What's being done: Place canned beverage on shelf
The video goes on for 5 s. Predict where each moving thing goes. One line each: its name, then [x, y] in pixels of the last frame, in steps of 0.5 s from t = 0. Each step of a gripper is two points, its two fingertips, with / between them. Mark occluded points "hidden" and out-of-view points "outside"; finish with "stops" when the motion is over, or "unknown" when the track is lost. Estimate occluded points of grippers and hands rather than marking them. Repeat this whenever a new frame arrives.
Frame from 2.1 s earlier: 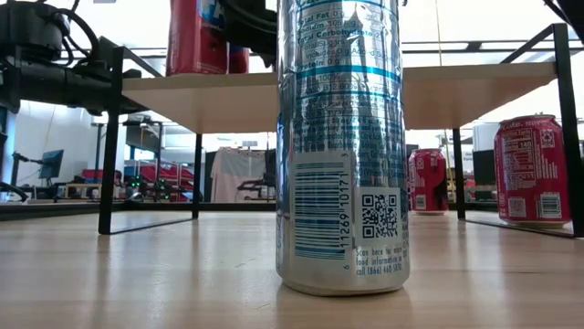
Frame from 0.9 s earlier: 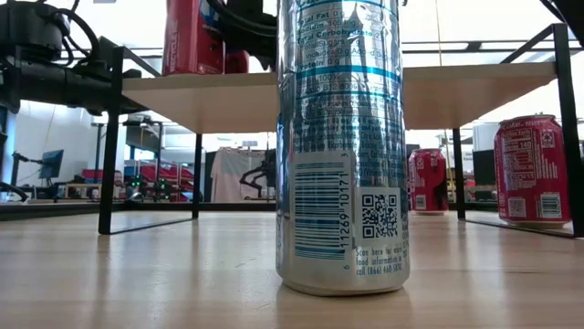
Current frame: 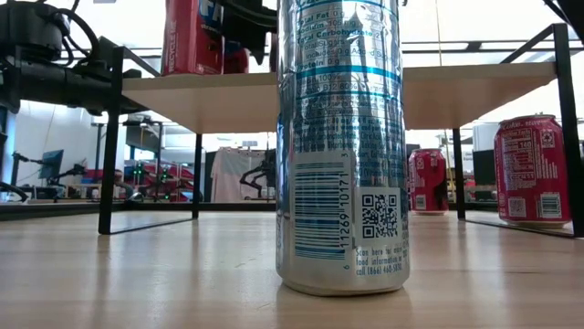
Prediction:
robot's right gripper: [266, 60]/[316, 70] [264, 53]/[316, 64] [268, 46]/[321, 59] [277, 22]/[332, 40] [330, 21]/[387, 42] [398, 18]/[451, 37] [419, 57]/[469, 65] [404, 100]/[448, 98] [404, 122]/[446, 119] [412, 130]/[455, 125] [413, 155]/[455, 147]

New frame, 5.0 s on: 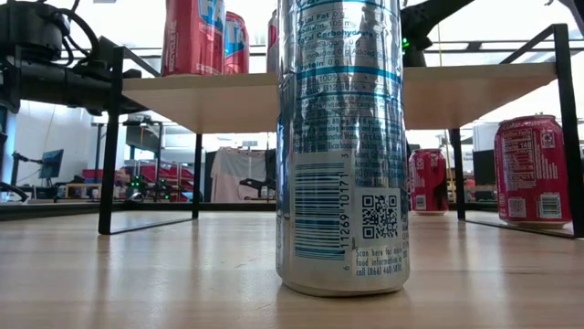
red Coca-Cola can: [428, 182] [428, 182] [428, 182] [427, 182] [422, 179] [405, 161] hidden hidden [402, 147] [417, 152] [419, 160]
robot's right gripper: [413, 155]/[455, 147] [407, 158]/[448, 152] [411, 168]/[451, 160] [415, 166]/[446, 160] [408, 162]/[439, 158] [391, 143]/[422, 141] [387, 118]/[418, 116] [373, 102]/[404, 102] [389, 122]/[421, 119] [405, 135]/[437, 129] [398, 148]/[431, 144]

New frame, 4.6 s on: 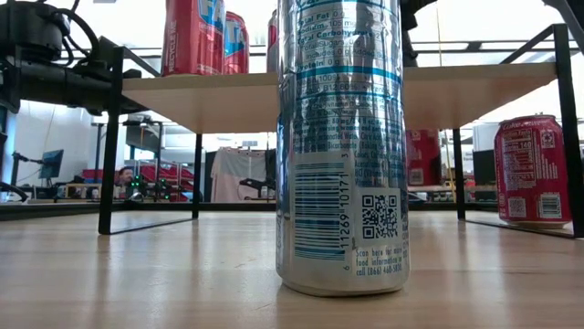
red Coca-Cola can: [421, 153] [419, 162] [417, 172] [415, 180] [411, 180] [406, 180] stops
robot's right gripper: [408, 138]/[440, 131] [399, 148]/[432, 143] [403, 161]/[437, 155] [400, 162]/[436, 156] [395, 163]/[423, 156] [389, 164]/[417, 158] [381, 162]/[423, 156] [380, 148]/[426, 148] [389, 156]/[422, 152] [385, 162]/[421, 157] [386, 161]/[415, 159]

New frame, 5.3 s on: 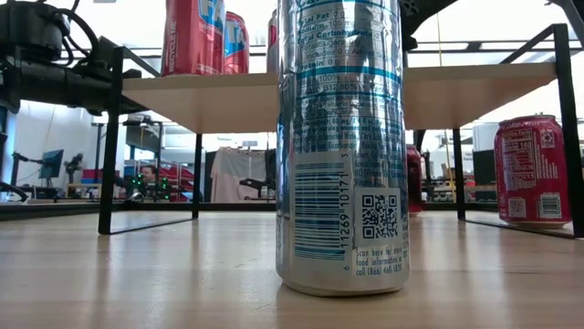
red Coca-Cola can: [402, 180] [402, 180] [397, 180] stops
robot's right gripper: [386, 160]/[415, 159] [386, 161]/[422, 154] [393, 161]/[415, 152] [376, 157]/[408, 152] [363, 149]/[411, 149] [366, 152]/[415, 152] [375, 171]/[420, 167] [376, 183]/[420, 176] [382, 180]/[416, 176] [381, 181]/[418, 175] [379, 181]/[410, 174]

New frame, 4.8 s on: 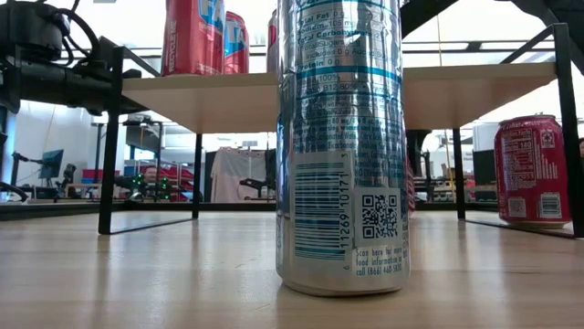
robot's right gripper: [380, 181]/[416, 174] [371, 181]/[399, 176] [366, 181]/[401, 176] [358, 167]/[400, 163] [361, 160]/[409, 156] [360, 159]/[408, 157] [352, 156]/[397, 158] [365, 156]/[406, 157] [371, 168]/[415, 165] [375, 167]/[409, 165] [369, 162]/[403, 160]

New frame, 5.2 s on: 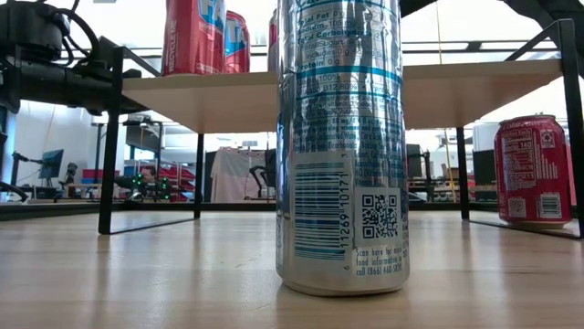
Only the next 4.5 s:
robot's right gripper: [367, 153]/[400, 151] [357, 115]/[390, 116] [353, 91]/[386, 95] [356, 57]/[391, 67] [372, 40]/[414, 50] [403, 41]/[450, 44] [404, 55]/[452, 54] [401, 58]/[458, 57] [397, 62]/[451, 65] [407, 53]/[453, 61]

